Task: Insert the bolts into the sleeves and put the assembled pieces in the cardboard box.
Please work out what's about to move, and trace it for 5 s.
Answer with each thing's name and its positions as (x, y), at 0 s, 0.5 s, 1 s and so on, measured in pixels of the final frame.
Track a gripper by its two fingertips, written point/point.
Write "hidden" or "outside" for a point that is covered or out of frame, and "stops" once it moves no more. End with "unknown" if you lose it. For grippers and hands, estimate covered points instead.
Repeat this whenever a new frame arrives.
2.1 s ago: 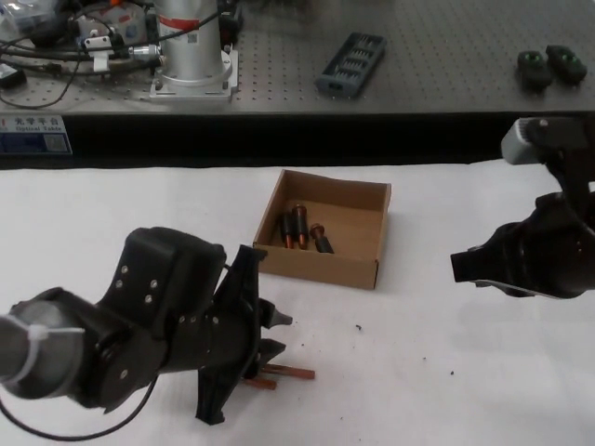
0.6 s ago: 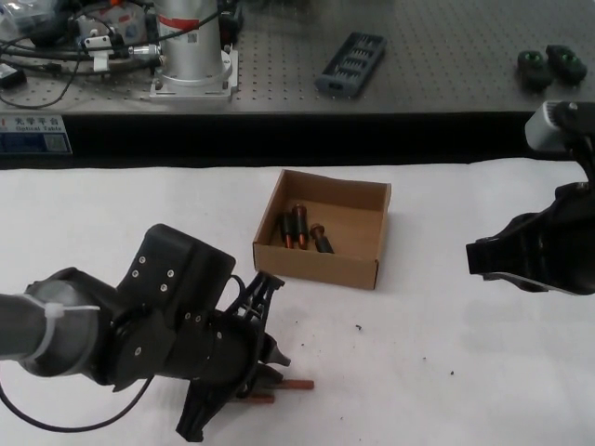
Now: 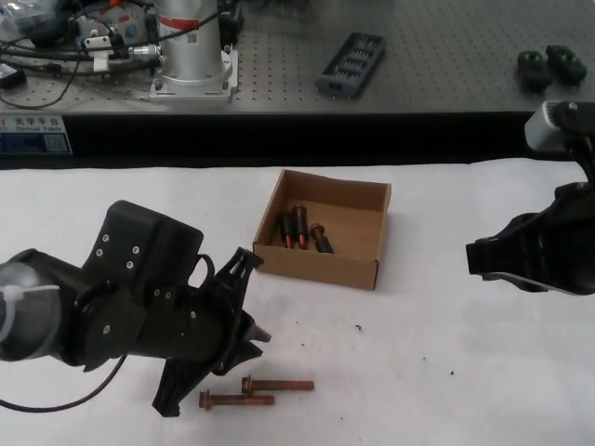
rusty bolt: (278, 386) (278, 386) (278, 386) (279, 384) (282, 383) (298, 377) (336, 369) stops
black sleeve: (486, 253) (486, 253) (486, 253) (486, 252) (485, 251) (485, 251) (487, 257) (488, 259) (490, 261) stops
robot's left gripper: (251, 353)/(257, 342) (232, 377)/(239, 366) (222, 402)/(230, 391) (220, 402)/(228, 391) (230, 395)/(237, 384) (248, 379)/(254, 369) (289, 369)/(294, 358) (314, 334)/(317, 322) (314, 380)/(318, 368) (289, 390)/(292, 384) (324, 387)/(325, 384)

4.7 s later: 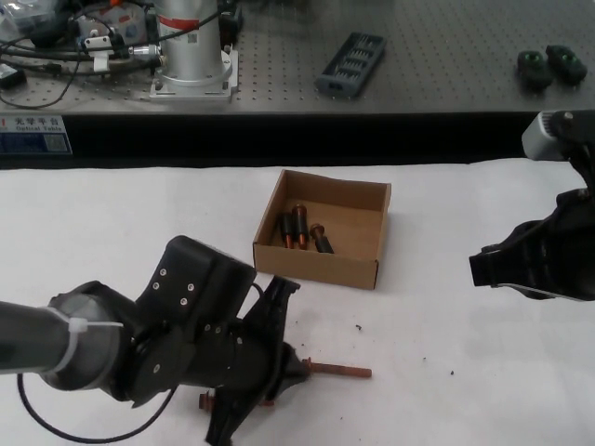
rusty bolt: (336, 369) (337, 370) (336, 366) (336, 362) (335, 362) (334, 359) (335, 349) (341, 348) (347, 354) stops
black sleeve: (491, 261) (493, 267) (496, 271) (500, 274) (504, 272) (518, 264) (522, 275) stops
robot's left gripper: (296, 381)/(298, 379) (322, 385)/(323, 383) (335, 348)/(336, 346) (349, 335)/(350, 333) (338, 366)/(339, 364) (312, 369)/(313, 366) (291, 359)/(292, 357) (308, 325)/(309, 323) (327, 301)/(328, 299) (319, 351)/(344, 321) (321, 370)/(347, 340)
robot's right gripper: (491, 265)/(502, 264) (494, 272)/(504, 271) (495, 274)/(505, 273) (499, 279)/(510, 277) (506, 276)/(517, 273) (520, 264)/(531, 262) (525, 278)/(536, 276) stops

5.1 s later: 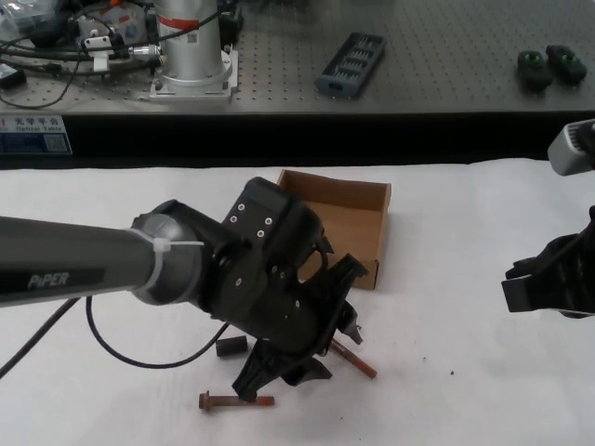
rusty bolt: (347, 354) (347, 354) (347, 354) (344, 357) (341, 359) (301, 291) (274, 259) (285, 260) (300, 248) (309, 226) (317, 205)
black sleeve: (522, 277) (546, 263) (570, 249) (573, 267) (569, 282) (508, 291) (421, 306) (337, 341) (312, 341) (323, 311) (334, 281)
robot's left gripper: (322, 373)/(348, 344) (331, 355)/(355, 334) (311, 365)/(335, 346) (325, 363)/(347, 346) (333, 362)/(340, 357) (291, 303)/(299, 300) (275, 258)/(283, 257) (284, 251)/(290, 252) (270, 209)/(276, 210) (273, 203)/(279, 204) (285, 183)/(290, 183)
robot's right gripper: (525, 280)/(537, 278) (542, 279)/(554, 277) (589, 248)/outside (574, 284)/(587, 282) (573, 286)/(585, 283) (519, 279)/(529, 277) (407, 312)/(412, 310) (340, 351)/(343, 348) (312, 351)/(316, 346) (327, 329)/(330, 321) (322, 286)/(326, 278)

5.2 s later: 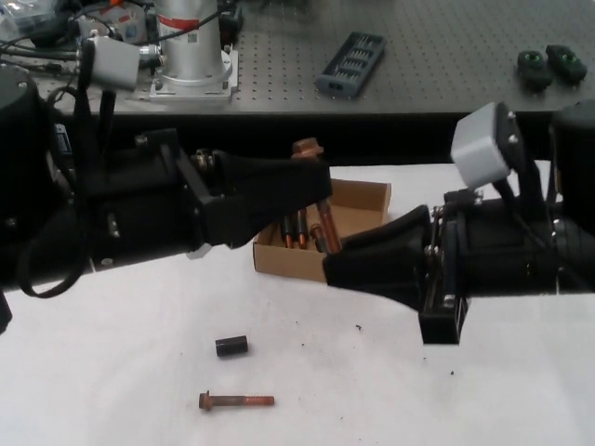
rusty bolt: (320, 197) (316, 184) (314, 197) (314, 212) (316, 218) (330, 235) (345, 185) (323, 181) (339, 198) hidden hidden
black sleeve: (338, 269) (339, 260) (332, 269) (329, 273) (324, 262) (331, 240) (342, 174) (321, 170) (338, 189) hidden hidden
robot's left gripper: (307, 183)/(312, 183) (304, 170)/(310, 170) (303, 180)/(309, 179) (304, 193)/(310, 193) (311, 204)/(316, 205) (291, 184)/(330, 198) (112, 210)/(163, 216) (54, 191)/(99, 193) (55, 227)/(93, 217) (48, 230)/(88, 217) outside/(36, 210)
robot's right gripper: (334, 267)/(338, 259) (336, 261)/(339, 254) (331, 266)/(334, 259) (329, 268)/(332, 261) (326, 261)/(329, 254) (330, 231)/(334, 225) (341, 174)/(346, 172) (320, 171)/(327, 172) (330, 195)/(351, 200) (322, 223)/(346, 220) (242, 342)/(262, 321)

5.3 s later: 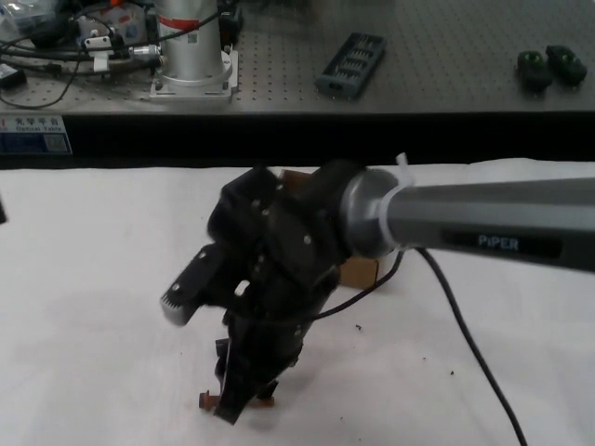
rusty bolt: (236, 400) (236, 402) (235, 407) (236, 413) (236, 422) (236, 386) (236, 349) stops
robot's left gripper: outside outside outside outside outside outside outside outside (105, 326)/(138, 320) (219, 329)/(249, 339) (230, 338)/(258, 350)
robot's right gripper: (231, 397)/(248, 369) (231, 385)/(242, 359) (233, 401)/(243, 375) (234, 414)/(244, 387) (227, 438)/(235, 416) (250, 381)/(255, 379) (215, 348)/(242, 363) (261, 300)/(291, 308) (381, 246)/(405, 251) (436, 315)/(459, 320) (443, 313)/(467, 319)

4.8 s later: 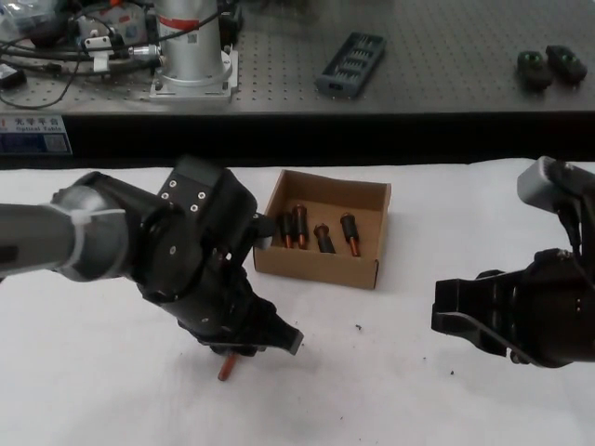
rusty bolt: (236, 349) (236, 349) (241, 351) (229, 298) hidden hidden hidden hidden hidden hidden (29, 190)
black sleeve: hidden hidden hidden (223, 337) (223, 337) (223, 337) (223, 337) (222, 337) (227, 333) (267, 324) (297, 315)
robot's left gripper: (230, 330)/(258, 342) (229, 350)/(253, 361) (232, 356)/(254, 365) (239, 344)/(246, 347) (85, 175)/(95, 175) outside outside outside outside outside (60, 186)/(68, 183)
robot's right gripper: (443, 313)/(467, 319) (443, 313)/(467, 319) (443, 313)/(466, 319) (443, 314)/(466, 320) (376, 320)/(397, 330) (228, 326)/(252, 340) (209, 340)/(230, 357) (208, 324)/(226, 342) (221, 328)/(228, 334) (263, 335)/(272, 335) (309, 322)/(318, 320)

